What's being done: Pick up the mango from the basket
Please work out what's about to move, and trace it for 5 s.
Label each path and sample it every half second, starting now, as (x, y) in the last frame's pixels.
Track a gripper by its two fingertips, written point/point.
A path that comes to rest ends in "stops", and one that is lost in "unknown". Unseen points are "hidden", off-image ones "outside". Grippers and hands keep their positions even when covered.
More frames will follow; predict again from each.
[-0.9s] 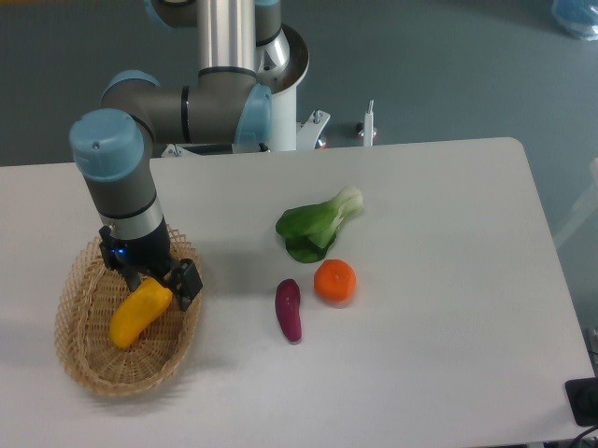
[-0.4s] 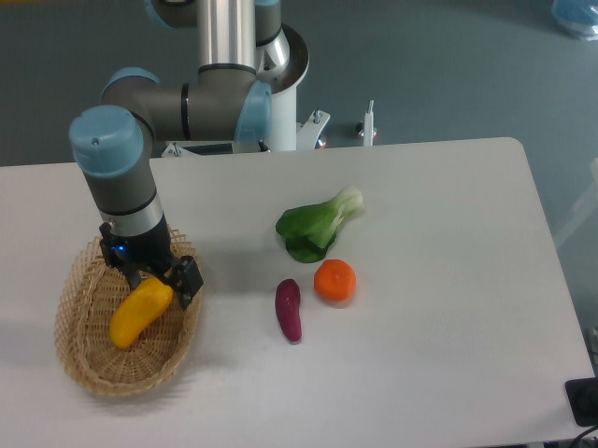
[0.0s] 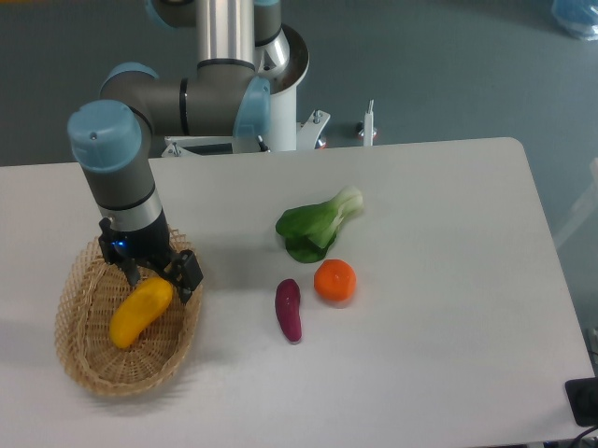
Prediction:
yellow mango: (139, 312) (139, 312) (139, 312) (139, 312) (139, 312) (136, 315) (152, 315) (219, 305) (314, 290) (365, 277) (372, 275)
gripper: (185, 298)/(137, 282) (172, 299)/(128, 280) (168, 303)/(126, 283) (168, 312)/(127, 291) (166, 315)/(130, 296) (160, 313)/(132, 298) (166, 307)/(140, 295) (233, 305)/(201, 295) (348, 281)/(314, 271) (397, 270)/(363, 259) (396, 270)/(362, 260)

